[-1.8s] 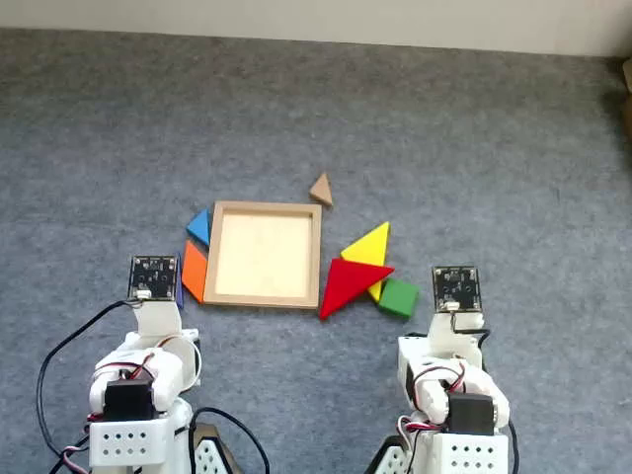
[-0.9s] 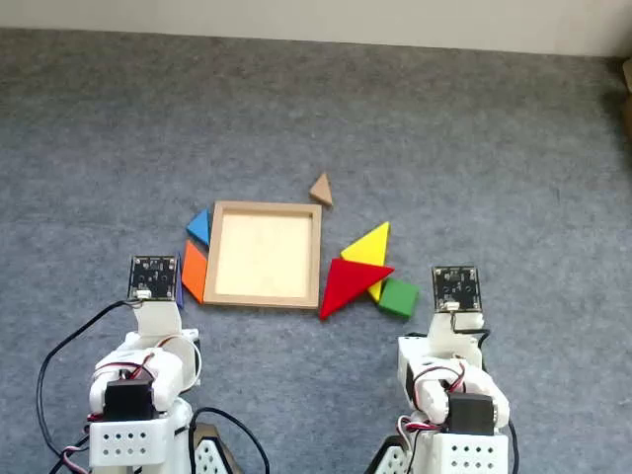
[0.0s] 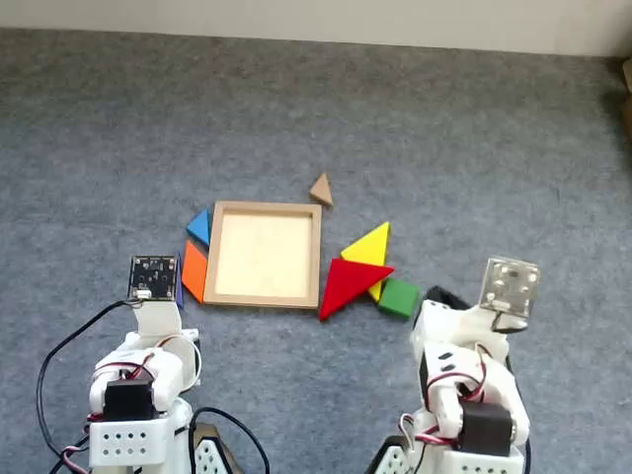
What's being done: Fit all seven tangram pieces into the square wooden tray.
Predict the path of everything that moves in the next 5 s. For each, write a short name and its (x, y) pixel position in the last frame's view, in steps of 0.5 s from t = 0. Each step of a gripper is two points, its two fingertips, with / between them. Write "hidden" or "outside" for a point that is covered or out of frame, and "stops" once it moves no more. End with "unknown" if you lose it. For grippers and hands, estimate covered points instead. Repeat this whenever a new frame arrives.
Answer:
large red triangle: (350, 283) (350, 283) (350, 283) (350, 283) (342, 281) (340, 285) (339, 290) (343, 301) (341, 314) (320, 340) (320, 340)
orange parallelogram: (195, 272) (195, 272) (195, 272) (195, 272) (195, 272) (195, 272) (195, 272) (195, 272) (179, 266) (117, 243) (117, 243)
purple triangle: (171, 282) (171, 282) (171, 282) (171, 282) (171, 282) (171, 282) (171, 282) (171, 282) (154, 282) (85, 282) (85, 282)
right gripper: (428, 292)/(434, 288) (382, 282)/(388, 277) (357, 264)/(365, 263) (337, 260)/(365, 259) (333, 270)/(369, 273) (328, 275)/(364, 279) (326, 280)/(360, 284) (331, 285)/(361, 289) (335, 289)/(356, 291) (342, 290)/(354, 289) (340, 282)/(354, 280)

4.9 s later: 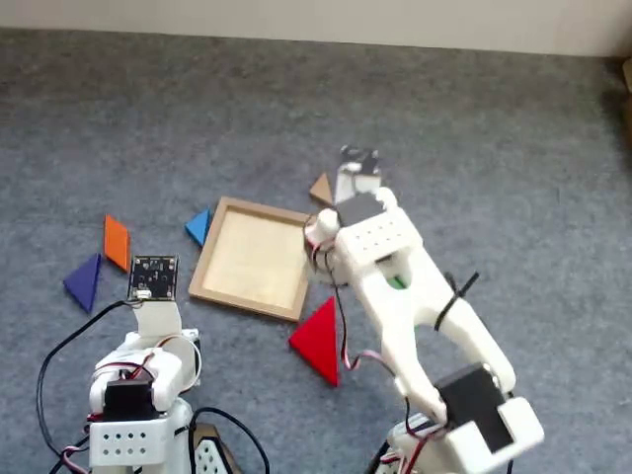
large red triangle: (320, 340) (320, 340) (324, 342) hidden hidden hidden hidden hidden hidden (344, 353) (357, 350)
right gripper: (346, 274)/(357, 273) (315, 316)/(339, 309) (308, 338)/(343, 327) (310, 348)/(347, 335) (313, 352)/(347, 336) (317, 354)/(346, 336) (321, 357)/(346, 337) (323, 354)/(347, 334) (324, 349)/(349, 330) (340, 331)/(365, 316) (360, 323)/(386, 311)

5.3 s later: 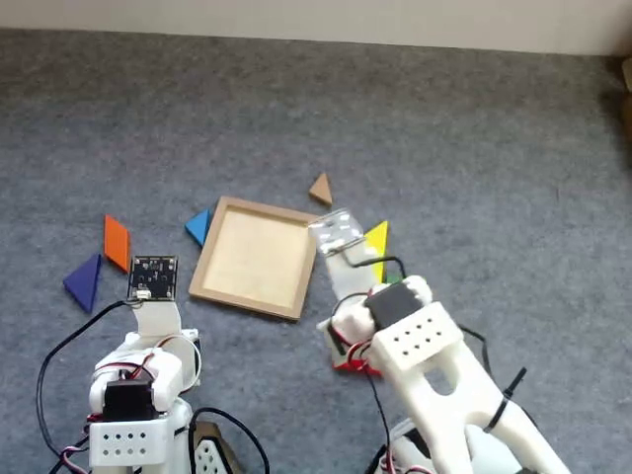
large red triangle: (357, 350) (357, 350) (357, 350) (357, 350) hidden hidden hidden hidden (278, 260) (282, 261) (290, 264)
right gripper: (355, 346)/(383, 329) (346, 359)/(376, 334) (343, 362)/(372, 335) (344, 362)/(370, 338) (345, 362)/(369, 339) (346, 361)/(368, 341) (348, 355)/(370, 334) (324, 322)/(348, 304) (282, 277)/(309, 266) (268, 262)/(297, 255) (278, 258)/(310, 251)

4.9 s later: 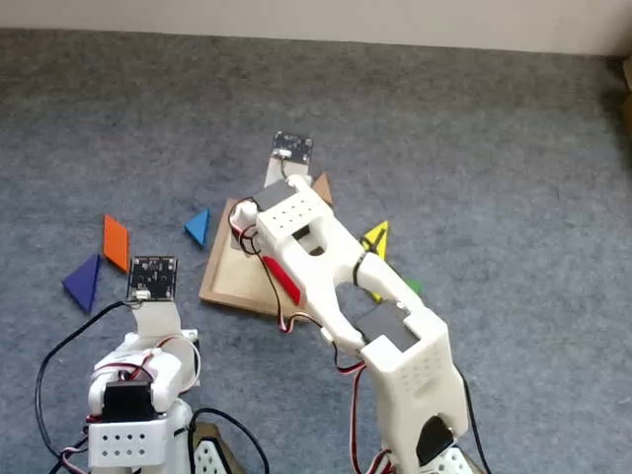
large yellow triangle: (369, 258) (369, 258) (369, 258) (369, 258) (370, 254) (370, 250) (356, 244) (319, 234) (282, 224) hidden hidden
right gripper: (274, 265)/(305, 258) (294, 232)/(330, 224) (320, 245)/(356, 238) (346, 258)/(383, 251) (353, 257)/(387, 250) (355, 253)/(385, 246) (343, 248)/(368, 239) (313, 243)/(329, 228) (282, 239)/(290, 216) (275, 243)/(281, 217) (279, 250)/(287, 221)

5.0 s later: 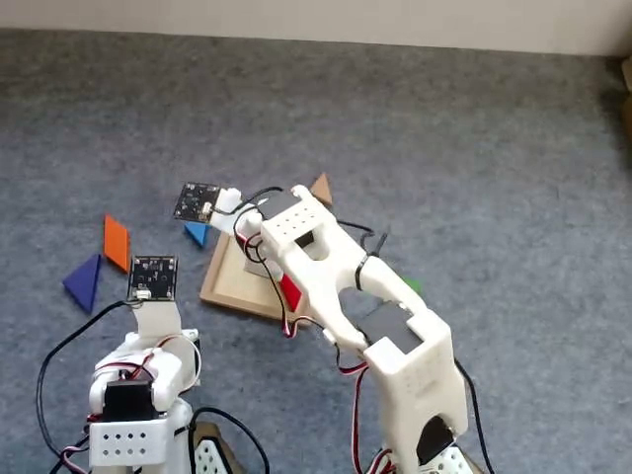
green square: (401, 296) (401, 296) (401, 296) (401, 296) (401, 296) (401, 296) (403, 296) (385, 277) (329, 264) (257, 263) (255, 273)
right gripper: (279, 250)/(287, 221) (272, 236)/(286, 211) (273, 237)/(291, 215) (288, 240)/(308, 218) (348, 246)/(372, 226) (387, 270)/(419, 260) (391, 290)/(424, 288) (371, 277)/(402, 274) (315, 266)/(344, 257) (243, 269)/(271, 254) (238, 277)/(272, 259)

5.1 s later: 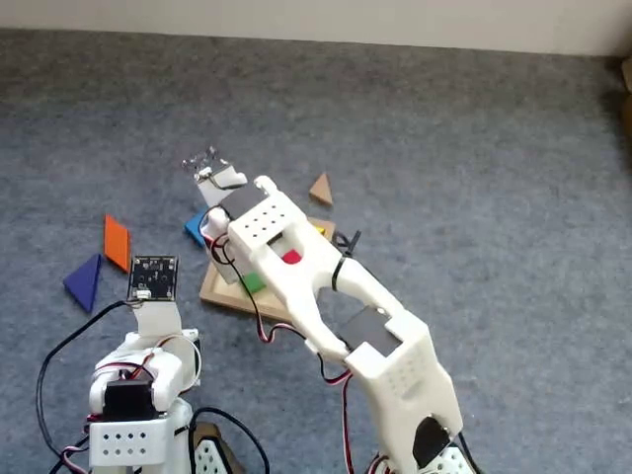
right gripper: (238, 278)/(273, 260) (288, 202)/(322, 192) (298, 198)/(331, 187) (303, 196)/(335, 186) (304, 198)/(333, 189) (304, 200)/(332, 192) (309, 199)/(328, 192) (310, 190)/(336, 182) (314, 196)/(342, 187) (319, 200)/(342, 192) (327, 203)/(345, 195)

